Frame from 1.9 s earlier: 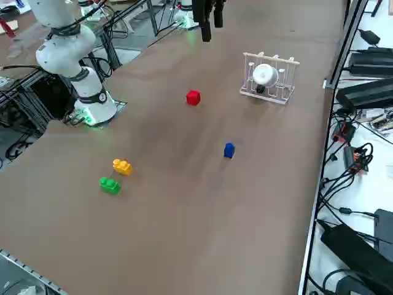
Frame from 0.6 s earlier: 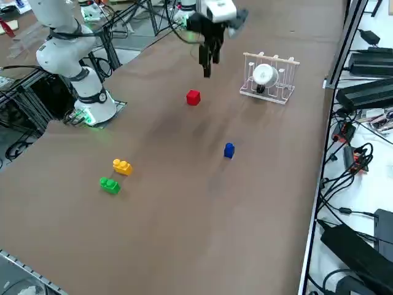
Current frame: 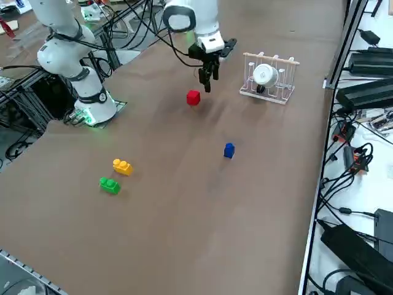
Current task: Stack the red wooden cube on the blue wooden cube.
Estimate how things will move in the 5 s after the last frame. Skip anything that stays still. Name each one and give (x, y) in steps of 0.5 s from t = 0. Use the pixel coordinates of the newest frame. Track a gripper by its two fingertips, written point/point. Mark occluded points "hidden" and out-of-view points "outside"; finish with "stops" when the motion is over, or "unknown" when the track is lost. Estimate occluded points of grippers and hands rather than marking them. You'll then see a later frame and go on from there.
red wooden cube: (193, 98) (193, 98) (193, 98) (193, 98) (193, 98) (193, 98) (193, 98) (194, 97) (201, 93) (208, 89) (214, 95)
gripper: (208, 92)/(216, 80) (203, 92)/(212, 81) (196, 100)/(205, 89) (195, 101)/(205, 90) (192, 101)/(203, 90) (190, 101)/(200, 90) (187, 102)/(197, 92) (189, 102)/(196, 95) (193, 101)/(199, 93) (203, 95)/(208, 86) (212, 96)/(215, 86)

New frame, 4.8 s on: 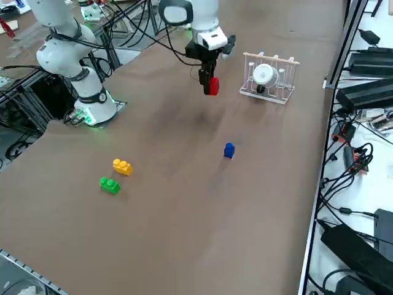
red wooden cube: (212, 87) (216, 103) (219, 119) (223, 129) (227, 132) (230, 136) (230, 137) (229, 138) stops
gripper: (207, 93)/(211, 84) (216, 102)/(218, 91) (218, 125)/(219, 113) (221, 139)/(222, 127) (226, 142)/(227, 129) (227, 144)/(228, 131) (227, 144)/(228, 131) (225, 146)/(227, 133) stops

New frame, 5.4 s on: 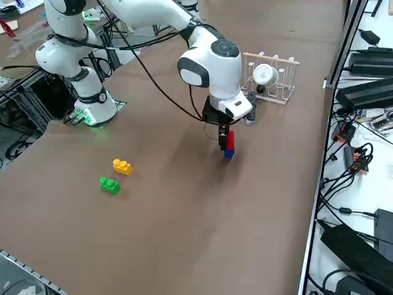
gripper: (224, 148)/(225, 135) (224, 148)/(225, 135) (224, 148)/(225, 135) (225, 149)/(226, 135) (225, 152)/(227, 137) (225, 152)/(227, 137) (225, 152)/(227, 137) (225, 153)/(227, 135) (228, 150)/(230, 132) (230, 128)/(231, 110) (218, 88)/(222, 70)

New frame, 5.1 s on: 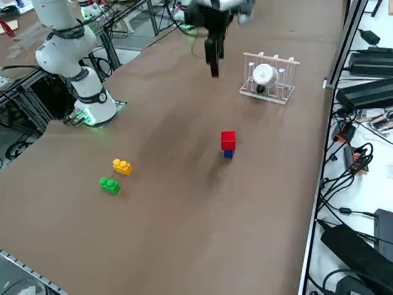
gripper: (215, 77)/(221, 60) (206, 49)/(218, 34) (192, 37)/(209, 23) (192, 38)/(208, 26) (194, 37)/(208, 26) (195, 37)/(209, 25) (194, 37)/(209, 25) (194, 38)/(209, 26) (197, 55)/(211, 42) (205, 71)/(216, 56) (207, 79)/(218, 64)

